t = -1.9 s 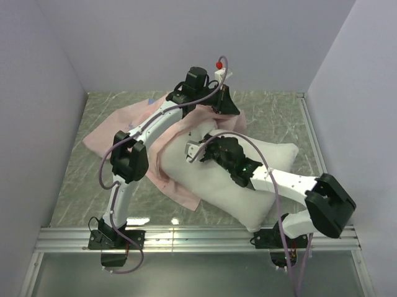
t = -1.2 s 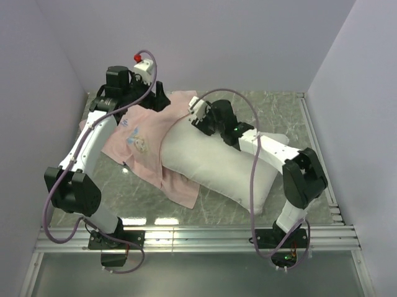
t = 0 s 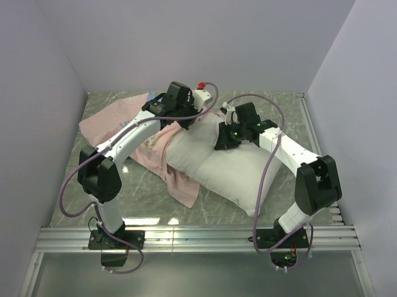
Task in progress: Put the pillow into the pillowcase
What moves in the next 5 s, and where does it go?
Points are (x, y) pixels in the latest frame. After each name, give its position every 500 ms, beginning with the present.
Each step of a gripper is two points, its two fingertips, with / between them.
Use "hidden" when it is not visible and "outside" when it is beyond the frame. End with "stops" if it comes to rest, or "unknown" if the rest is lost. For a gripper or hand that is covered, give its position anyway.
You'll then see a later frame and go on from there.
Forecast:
white pillow: (226, 161) (226, 162) (226, 161) (226, 158) (225, 158) (223, 154) (223, 149) (220, 148) (215, 145) (213, 143) (215, 141)
pink and blue Elsa pillowcase: (145, 139) (162, 138) (164, 143) (159, 147) (153, 147) (150, 156) (152, 167) (145, 162) (143, 151) (144, 137) (143, 131)
robot's left gripper: (195, 123)/(195, 123) (221, 151)/(221, 151) (211, 148)/(213, 151) (163, 138)/(173, 148) (169, 173)/(170, 174) (204, 192)/(204, 193) (164, 140)/(174, 153) (141, 138)/(152, 140) (138, 137)/(150, 140) (133, 125)/(149, 137) (167, 135)/(171, 159)
robot's right gripper: (215, 149)/(216, 148) (212, 146)/(213, 146) (210, 144)/(214, 144) (208, 149)/(223, 139) (206, 168)/(218, 157) (204, 162)/(215, 156) (212, 162)/(226, 146) (213, 185)/(215, 167) (197, 138)/(197, 138) (200, 123)/(200, 123) (199, 122)/(199, 122)

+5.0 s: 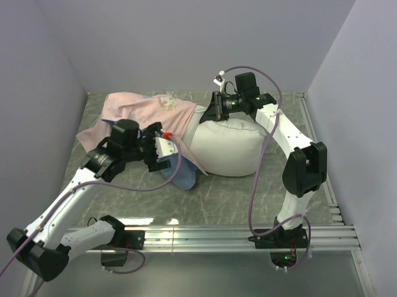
white pillow: (215, 141) (214, 142) (209, 147) (197, 162) (195, 158) (192, 158) (188, 155) (189, 150) (190, 147) (191, 144) (190, 143)
pink and blue Elsa pillowcase: (143, 131) (142, 132) (147, 125) (157, 122) (165, 118) (167, 115) (160, 111) (160, 112) (167, 109) (163, 113) (163, 114)
robot's left gripper: (164, 135)/(170, 159) (182, 143)/(182, 144) (212, 101)/(212, 101) (223, 102)/(223, 102) (186, 68)/(201, 79) (152, 127)/(165, 143) (159, 135)/(162, 140) (190, 130)/(190, 130) (219, 143)/(219, 143) (158, 129)/(171, 143) (149, 150)/(163, 163)
robot's right gripper: (199, 122)/(199, 122) (198, 127)/(198, 127) (191, 124)/(191, 125) (193, 133)/(194, 134) (259, 96)/(272, 102) (231, 172)/(242, 178) (222, 171)/(227, 173) (222, 164)/(222, 164) (216, 150)/(216, 150) (226, 147)/(237, 153) (218, 166)/(229, 172)

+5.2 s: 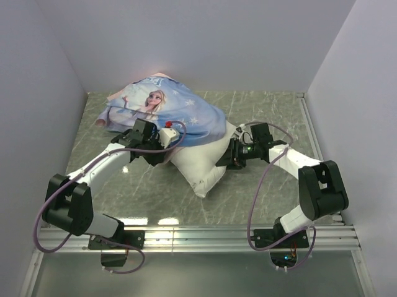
white pillow: (190, 142) (190, 135) (189, 134) (191, 134) (182, 152) (177, 164) (177, 168) (180, 167) (189, 159) stops
pink and blue Elsa pillowcase: (163, 114) (160, 109) (160, 109) (160, 112) (135, 158) (129, 180) (131, 184) (139, 176) (151, 151) (155, 141) (157, 141)
robot's left gripper: (162, 160)/(163, 161) (183, 161)/(189, 176) (146, 139)/(160, 153) (164, 144)/(164, 144) (208, 166)/(208, 166) (182, 140)/(188, 157) (166, 124)/(181, 134) (204, 129)/(204, 129) (223, 128)/(223, 128) (223, 127)/(223, 127) (224, 128)/(231, 133)
robot's right gripper: (216, 165)/(220, 168) (213, 154)/(213, 154) (213, 156)/(213, 156) (213, 155)/(213, 155) (209, 152)/(209, 152) (211, 164)/(211, 164) (215, 171)/(215, 171) (216, 173)/(216, 173) (222, 168)/(228, 167) (235, 154)/(244, 159) (223, 158)/(223, 158)

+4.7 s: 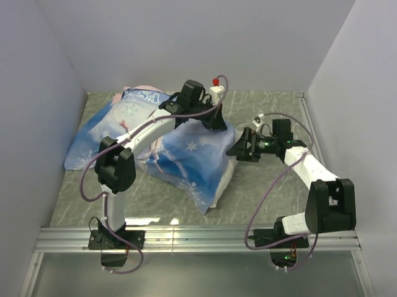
white pillow: (192, 157) (189, 156) (189, 155) (189, 154) (189, 153) (189, 154) (196, 166) (190, 165) stops
pink and blue Elsa pillowcase: (155, 141) (158, 141) (158, 142) (158, 141) (158, 140) (160, 141) (151, 162) (155, 170) stops
robot's left gripper: (227, 129)/(227, 129) (203, 113)/(214, 121) (171, 112)/(175, 114) (224, 128)/(224, 128) (150, 117)/(163, 123) (168, 139)/(168, 139) (207, 158)/(207, 158) (127, 106)/(141, 111) (111, 127)/(118, 128) (149, 115)/(152, 117) (88, 118)/(104, 123)
robot's right gripper: (227, 153)/(236, 158) (224, 158)/(224, 158) (224, 159)/(224, 159) (223, 156)/(223, 156) (223, 157)/(223, 157) (223, 157)/(223, 157) (227, 156)/(227, 156) stops

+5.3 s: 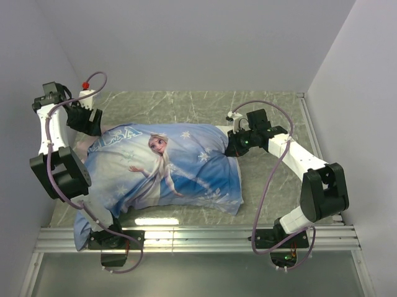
white pillow: (189, 164) (189, 164) (189, 164) (189, 163) (189, 161) (187, 156) (185, 152) (183, 152) (180, 154) (179, 154) (174, 147)
pink and blue Elsa pillowcase: (154, 170) (154, 170) (154, 170) (154, 169) (155, 163) (157, 154) (159, 144) (154, 145) (151, 150) (150, 151) (148, 130)
robot's left gripper: (87, 128)/(101, 134) (91, 128)/(104, 134) (95, 128)/(107, 135) (101, 120)/(101, 120) (172, 114)/(172, 114) (124, 100)/(138, 109) (105, 176)/(117, 192) (108, 159)/(117, 176) (141, 160)/(141, 160) (158, 168)/(158, 168) (143, 123)/(143, 123)
robot's right gripper: (227, 154)/(227, 154) (227, 154)/(227, 154) (227, 154)/(227, 154) (227, 154)/(227, 154) (224, 154)/(224, 154) (224, 150)/(224, 150) (228, 153)/(234, 154) (223, 165)/(230, 169) (212, 166)/(213, 166) (210, 164)/(211, 164) (197, 173)/(197, 173)

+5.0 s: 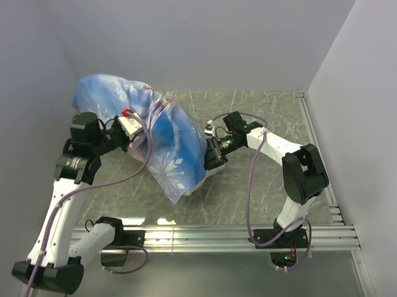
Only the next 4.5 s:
white pillow: (172, 147) (191, 141) (203, 139) (204, 142) (202, 142) (198, 142) (197, 141) (195, 142) (189, 139) (171, 164)
pink and blue Elsa pillowcase: (148, 130) (157, 126) (161, 125) (157, 128) (157, 122) (165, 119) (155, 120) (155, 119) (155, 119) (123, 175)
robot's left gripper: (144, 128)/(144, 128) (171, 88)/(171, 88) (167, 87)/(178, 96) (182, 92)/(194, 104) (193, 106)/(194, 106) (243, 126)/(243, 126) (191, 109)/(203, 116) (150, 135)/(165, 145) (170, 147)/(170, 147) (202, 172)/(202, 172)
robot's right gripper: (200, 170)/(200, 171) (210, 162)/(210, 163) (255, 145)/(261, 159) (241, 149)/(250, 158) (228, 151)/(232, 153) (223, 149)/(224, 149) (218, 142)/(226, 148) (210, 148)/(221, 153) (207, 151)/(207, 151) (189, 146)/(189, 146)

